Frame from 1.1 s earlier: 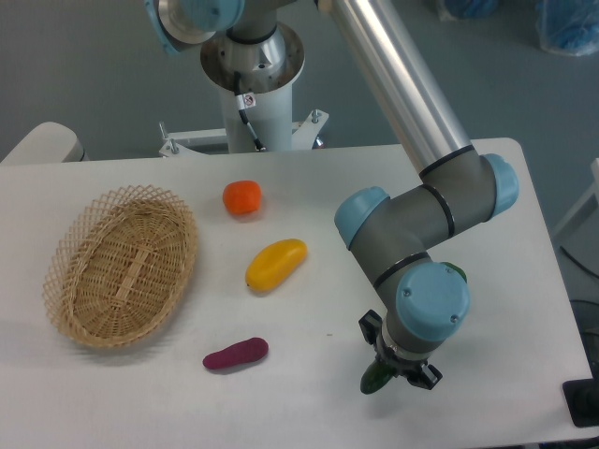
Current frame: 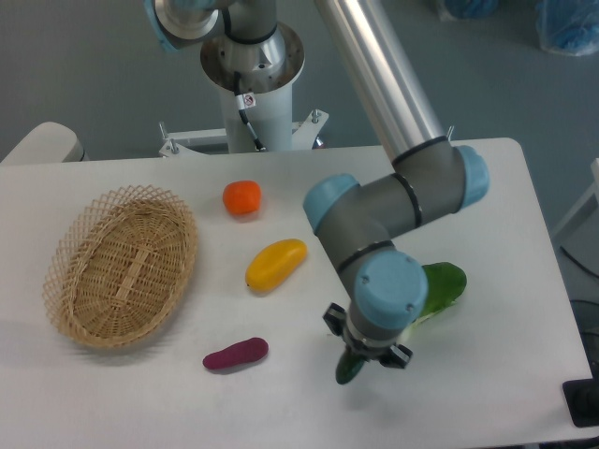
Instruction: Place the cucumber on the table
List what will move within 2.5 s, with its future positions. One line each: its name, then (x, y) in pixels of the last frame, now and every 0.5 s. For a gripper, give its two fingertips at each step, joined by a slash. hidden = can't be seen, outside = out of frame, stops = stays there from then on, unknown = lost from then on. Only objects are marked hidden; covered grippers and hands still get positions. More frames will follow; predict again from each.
green cucumber: (364, 341) (330, 324) (320, 315) stops
gripper: (363, 351)/(361, 350) (327, 337)/(324, 336) (325, 329)/(312, 324) (357, 322)/(311, 301) (397, 347)/(350, 317) (424, 368)/(381, 330)

